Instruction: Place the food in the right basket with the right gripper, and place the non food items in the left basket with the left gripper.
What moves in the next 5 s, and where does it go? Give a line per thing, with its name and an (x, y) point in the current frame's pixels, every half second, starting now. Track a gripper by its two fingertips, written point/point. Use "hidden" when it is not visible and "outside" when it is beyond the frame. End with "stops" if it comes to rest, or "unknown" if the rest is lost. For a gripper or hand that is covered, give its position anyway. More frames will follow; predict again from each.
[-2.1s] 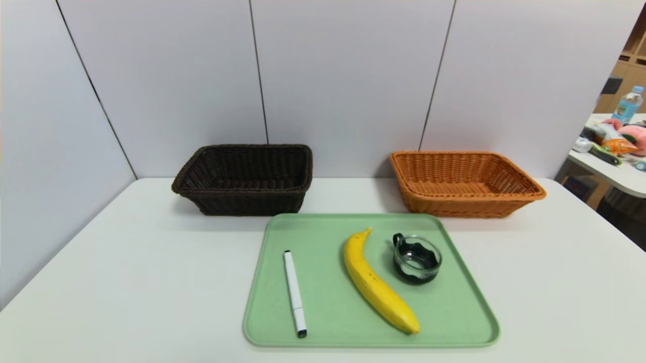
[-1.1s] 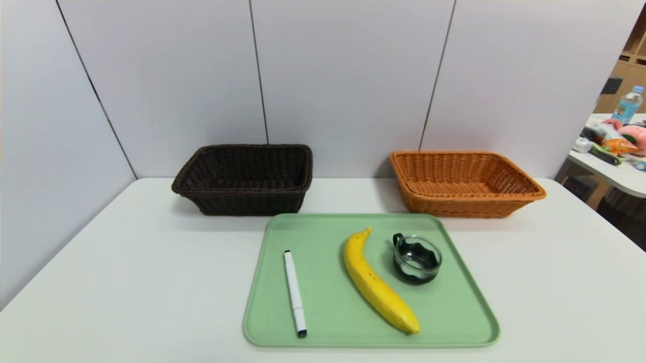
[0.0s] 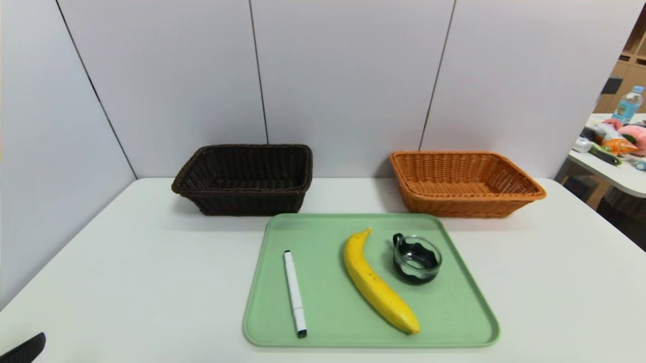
robot's left gripper: outside/(39, 334) (24, 272)/(84, 289) (104, 256)/(143, 279) (171, 239)/(199, 262) (219, 241)/(241, 271) (241, 244)/(269, 282) (251, 256)/(299, 283) (259, 270)/(314, 286) (261, 272)/(316, 277) (265, 275)/(319, 275) (268, 277)/(321, 276)
robot's right gripper: outside (627, 270)/outside (588, 282)/(638, 264) (547, 278)/(575, 257) (528, 262)/(558, 243) (527, 267)/(556, 234) (512, 271)/(539, 237) (509, 267)/(537, 235) (507, 270)/(534, 238) stops

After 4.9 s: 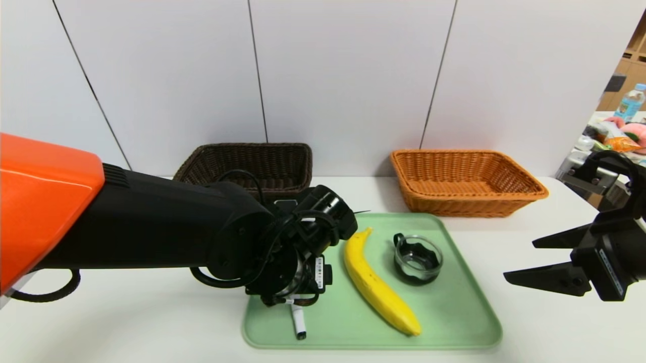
white marker pen: (295, 293) (295, 293) (295, 293) (295, 293) (290, 288) (259, 231) (237, 181) (236, 166) (236, 154) (242, 160) (244, 164)
robot's left gripper: (268, 277)/(321, 276) (268, 279)/(321, 278) (267, 281)/(321, 280) (280, 281)/(309, 281) (292, 281)/(297, 281) (271, 226)/(276, 226) (234, 156)/(238, 158) (229, 148)/(232, 150) (235, 154)/(236, 157) (242, 159)/(243, 162) (248, 166)/(248, 169)
robot's right gripper: (508, 273)/(535, 240) (508, 274)/(535, 241) (508, 275)/(535, 241) (508, 275)/(535, 241) (509, 274)/(537, 241) (512, 275)/(540, 242) (516, 279)/(543, 245) (521, 285)/(549, 251) (526, 295)/(554, 260) stops

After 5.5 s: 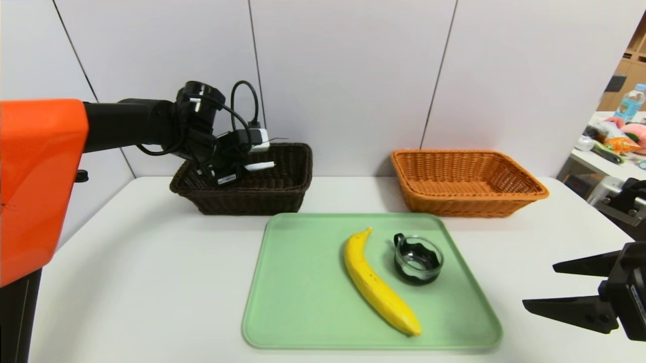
white marker pen: (246, 167) (247, 168) (248, 182) stops
robot's left gripper: (249, 167)/(249, 170) (249, 166)/(250, 169) (247, 158)/(252, 176) (238, 154)/(254, 178) (212, 187)/(245, 206) (205, 245)/(247, 265) (205, 266)/(254, 291) (210, 273)/(258, 300) (221, 259)/(266, 291) (219, 240)/(261, 273) (218, 238)/(260, 271)
robot's right gripper: (527, 300)/(556, 264) (527, 298)/(557, 263) (528, 298)/(558, 263) (535, 295)/(567, 261) (540, 297)/(572, 262) (537, 286)/(568, 251) (517, 258)/(548, 227) (457, 225)/(485, 200) (400, 231)/(434, 203) (372, 248)/(411, 218) (353, 265)/(395, 233)

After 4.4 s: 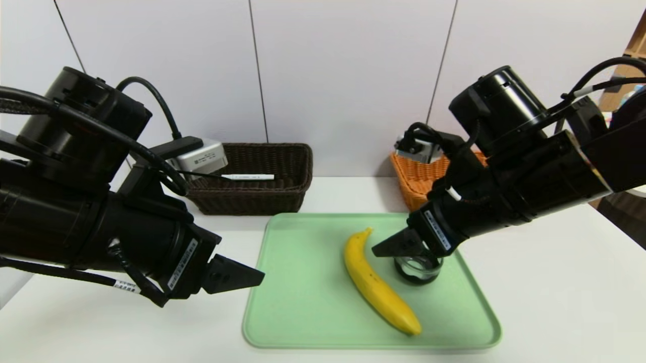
yellow banana: (376, 284) (376, 284) (376, 284) (376, 284) (376, 284) (376, 284) (375, 284) (373, 282) (371, 281) (373, 235) (419, 173)
robot's right gripper: (376, 247)/(413, 217) (355, 262)/(397, 230) (344, 284)/(385, 248) (343, 292)/(382, 257) (345, 295)/(383, 260) (344, 301)/(382, 265) (343, 302)/(380, 268) (348, 300)/(377, 273) (357, 289)/(367, 280) (354, 249)/(364, 241) (398, 174)/(410, 169)

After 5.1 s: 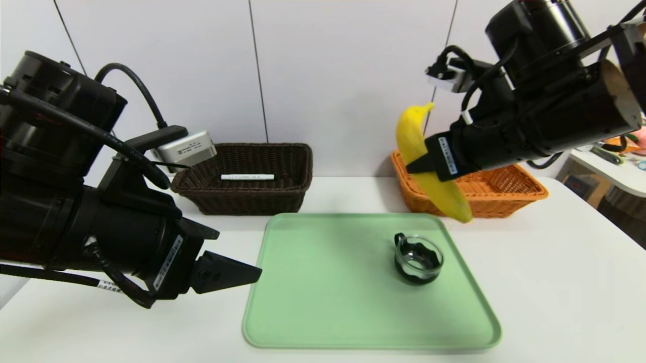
yellow banana: (427, 164) (496, 146) (494, 147) (486, 149) (466, 157) (456, 161) (461, 183) stops
robot's left gripper: (216, 235)/(258, 270) (217, 235)/(259, 269) (216, 236)/(258, 270) (217, 238)/(259, 272) (218, 238)/(260, 272) (218, 239)/(260, 273) (218, 241)/(260, 274) (219, 236)/(261, 269) (219, 229)/(261, 262) (231, 221)/(273, 251) (279, 215)/(324, 243)
robot's right gripper: (409, 167)/(420, 163) (481, 152)/(491, 147) (503, 153)/(509, 144) (496, 163)/(497, 152) (476, 169)/(475, 159) (466, 174)/(466, 164) (467, 183)/(465, 158) (465, 166)/(470, 131) (476, 154)/(498, 119) (494, 185)/(536, 165) (526, 241)/(577, 225)

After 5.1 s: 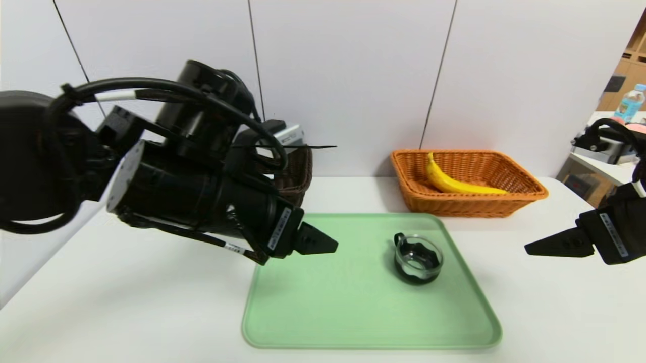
glass cup with black handle: (417, 259) (417, 259) (417, 259) (417, 259) (417, 259) (417, 259) (417, 259) (417, 260) (417, 263) (407, 260) (398, 258)
robot's left gripper: (285, 216)/(332, 243) (316, 231)/(366, 255) (333, 233)/(387, 250) (349, 236)/(405, 249) (362, 231)/(418, 241) (369, 232)/(422, 242) (365, 239)/(416, 251) (357, 245)/(407, 259) (354, 247)/(405, 261) (367, 251)/(392, 258) (378, 249)/(381, 250)
robot's right gripper: (528, 244)/(579, 227) (519, 253)/(570, 235) (515, 261)/(565, 242) (514, 270)/(563, 251) (513, 277)/(562, 256) (512, 281)/(561, 260) (505, 282)/(554, 261) stops

